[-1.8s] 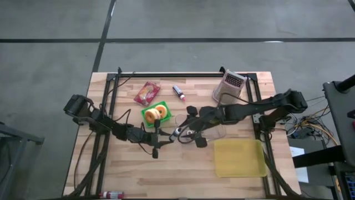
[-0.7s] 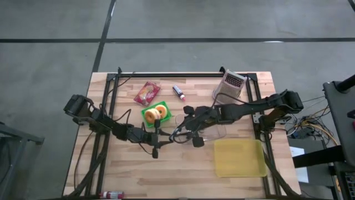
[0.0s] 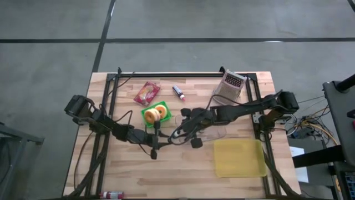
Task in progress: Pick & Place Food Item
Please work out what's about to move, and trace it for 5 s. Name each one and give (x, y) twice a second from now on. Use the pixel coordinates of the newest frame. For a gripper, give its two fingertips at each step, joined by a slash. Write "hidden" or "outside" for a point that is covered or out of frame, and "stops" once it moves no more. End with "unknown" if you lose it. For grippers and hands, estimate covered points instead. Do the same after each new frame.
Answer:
small dark bottle with white cap: (176, 134) (176, 134) (177, 131) (179, 128) (181, 122) (185, 121) hidden hidden hidden (184, 125) (184, 125)
robot's right gripper: (178, 138)/(177, 134) (178, 138)/(177, 134) (180, 135)/(179, 131) (181, 131)/(180, 127) (184, 123)/(184, 119) (186, 121)/(186, 117) (185, 124)/(185, 121) (185, 125)/(185, 122) (184, 126)/(184, 122) (185, 126)/(185, 119) (184, 125)/(184, 118)

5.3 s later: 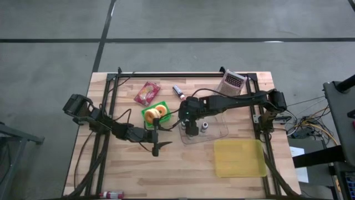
robot's left gripper: (172, 132)/(172, 142) (166, 126)/(167, 137) (154, 136)/(153, 147) (140, 158)/(137, 168) (128, 177)/(127, 188) (120, 184)/(119, 195) (119, 190)/outside (117, 188)/(117, 199) (126, 175)/(126, 184) (150, 154)/(149, 159) (175, 133)/(174, 138)
robot's right gripper: (184, 123)/(185, 115) (181, 128)/(180, 119) (197, 143)/(195, 133) (199, 148)/(197, 138) stops

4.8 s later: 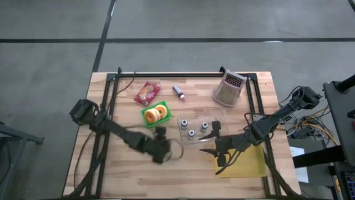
red squeeze bottle with white label: hidden hidden hidden hidden (172, 135) (173, 134) (174, 134) (172, 135) (167, 136) (162, 138) (162, 137)
robot's left gripper: (169, 141)/(169, 146) (176, 131)/(175, 135) (178, 128)/(177, 133) (181, 129)/(180, 134) (182, 130)/(181, 134) (183, 130)/(183, 134) (184, 130)/(183, 135) (183, 131)/(183, 135) (178, 130)/(176, 137) (170, 133)/(169, 141) (156, 136)/(155, 143)
robot's right gripper: (200, 150)/(199, 140) (200, 148)/(199, 139) (189, 142)/(189, 134) (183, 138)/(183, 129) (182, 138)/(182, 129) (182, 137)/(182, 129) (181, 135)/(182, 130) (181, 133)/(182, 129) (181, 130)/(182, 128) (183, 130)/(183, 129) (183, 134)/(183, 134)

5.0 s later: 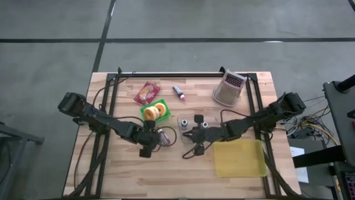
red squeeze bottle with white label: (162, 137) (163, 137) (164, 136) (164, 134) (165, 132) (167, 128) (171, 123) (176, 117) (180, 118) (182, 120) (183, 120)
robot's left gripper: (156, 136)/(155, 143) (160, 129)/(158, 135) (162, 129)/(158, 134) (166, 130)/(162, 135) (163, 130)/(161, 133) (161, 118)/(160, 121) (166, 111)/(164, 113) (172, 111)/(171, 113) (177, 112)/(176, 115) (178, 114)/(178, 116) (179, 114)/(178, 117)
robot's right gripper: (183, 134)/(183, 134) (184, 137)/(184, 131) (184, 138)/(184, 131) (185, 138)/(185, 131) (185, 138)/(185, 131) (185, 138)/(185, 131) (191, 132)/(192, 126) (193, 130)/(195, 124) (192, 131)/(194, 122) (190, 129)/(193, 119) (189, 127)/(192, 118)

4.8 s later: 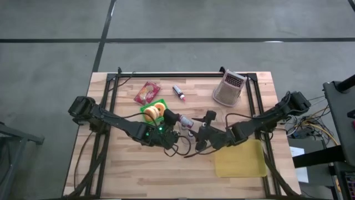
red squeeze bottle with white label: (183, 120) (183, 120) (184, 120) (185, 121) (185, 121) (185, 121) (186, 123) (187, 123) (191, 126) stops
robot's left gripper: (179, 114)/(178, 117) (179, 114)/(178, 117) (179, 114)/(178, 117) (179, 114)/(179, 117) (180, 115)/(179, 118) (180, 116)/(179, 118) (179, 118)/(178, 122) (172, 116)/(172, 122) (163, 122)/(164, 128) (175, 119)/(176, 126) (184, 122)/(183, 130)
robot's right gripper: (189, 129)/(192, 118) (187, 126)/(189, 119) (187, 126)/(189, 120) (187, 126)/(189, 121) (187, 126)/(188, 121) (186, 125)/(188, 120) (186, 125)/(188, 121) (187, 124)/(189, 120) (191, 132)/(193, 126) stops

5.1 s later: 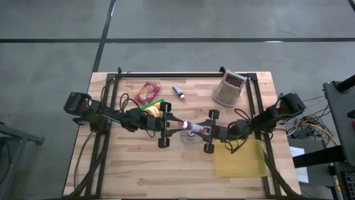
robot's left gripper: (184, 123)/(183, 130) (184, 122)/(184, 129) (187, 122)/(186, 129) (184, 122)/(183, 129) (190, 124)/(185, 137) (193, 121)/(188, 135) (195, 122)/(189, 136) (196, 125)/(192, 135) (195, 130)/(193, 137) (196, 130)/(194, 136) (198, 129)/(195, 135)

